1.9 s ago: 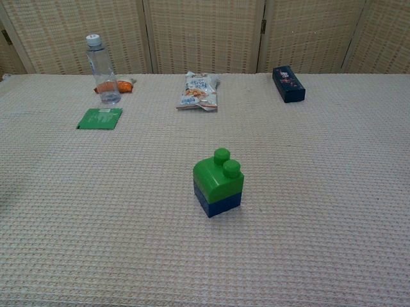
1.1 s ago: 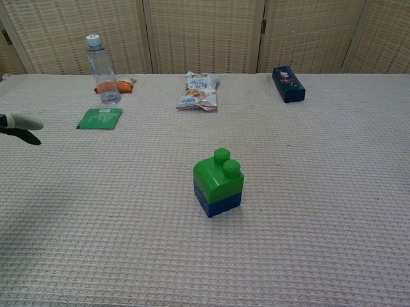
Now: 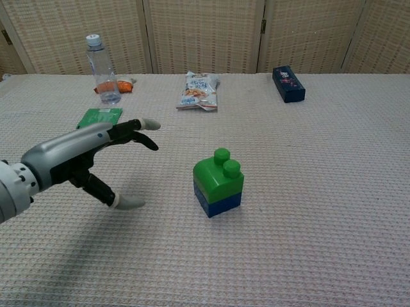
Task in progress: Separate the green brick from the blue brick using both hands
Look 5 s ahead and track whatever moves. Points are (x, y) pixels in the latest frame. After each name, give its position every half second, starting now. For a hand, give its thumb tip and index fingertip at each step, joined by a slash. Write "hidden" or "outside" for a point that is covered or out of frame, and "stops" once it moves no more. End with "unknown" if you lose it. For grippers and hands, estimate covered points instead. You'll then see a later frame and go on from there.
green brick: (218, 176) (218, 176) (218, 176) (218, 176) (218, 176) (218, 175) (216, 173) (206, 161) (195, 145) (165, 98) (161, 84)
blue brick: (217, 193) (217, 193) (217, 193) (217, 193) (217, 193) (217, 193) (215, 191) (205, 178) (199, 164) (173, 122) (169, 109)
left robot hand: (145, 203)/(161, 126) (192, 206)/(199, 132) (209, 200)/(209, 130) (218, 200)/(217, 134) (225, 197)/(220, 132) (226, 195)/(220, 135) (223, 193)/(217, 138) (211, 182)/(208, 141) (201, 162)/(193, 124) (170, 116)/(163, 77) (164, 100)/(159, 62)
right robot hand: outside outside outside outside outside outside outside outside outside (409, 102)/(389, 63) (318, 126)/(299, 88)

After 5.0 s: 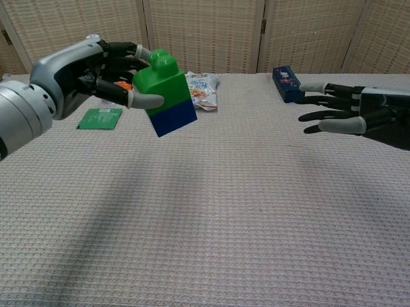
green brick: (161, 84) (160, 69) (157, 66) (157, 69) (160, 74) (163, 77) (167, 77) (168, 75) (170, 70) (174, 47) (163, 38)
blue brick: (169, 109) (168, 95) (165, 92) (164, 95) (167, 100) (169, 102) (167, 104) (168, 103) (169, 100) (172, 105) (183, 101)
left robot hand: (164, 100)/(159, 62) (163, 84)/(156, 49) (159, 81)/(152, 47) (158, 85)/(152, 50) (160, 89)/(156, 55) (164, 91)/(161, 57) (167, 88)/(167, 60) (168, 87)/(168, 60) (170, 82)/(170, 56) (174, 58)/(172, 33) (164, 49)/(161, 24)
right robot hand: (318, 126)/(299, 88) (242, 123)/(231, 100) (198, 117)/(194, 98) (183, 113)/(182, 92) (178, 114)/(178, 88) (172, 114)/(175, 87) (166, 114)/(173, 88) (164, 113)/(173, 87) (165, 113)/(174, 87) (168, 120)/(175, 94) (180, 116)/(186, 91)

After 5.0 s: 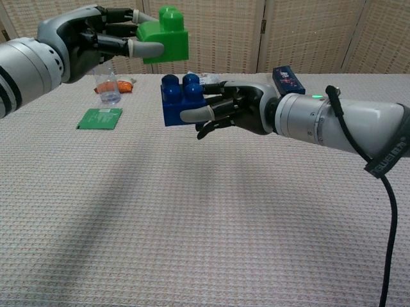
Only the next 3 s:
green brick: (163, 38) (141, 66) (127, 109) (135, 146) (138, 178) (138, 176) (137, 175)
blue brick: (183, 101) (235, 115) (293, 132) (322, 144) (316, 168) (324, 174) (329, 177)
left robot hand: (164, 49)/(161, 24) (140, 80)/(139, 50) (126, 123)/(127, 91) (133, 161)/(136, 129) (135, 171)/(140, 120) (100, 168)/(120, 108) (79, 166)/(108, 100)
right robot hand: (180, 116)/(186, 91) (235, 131)/(235, 100) (296, 149)/(290, 114) (325, 161)/(318, 127) (329, 177)/(308, 136) (362, 150)/(331, 98) (382, 134)/(345, 75)

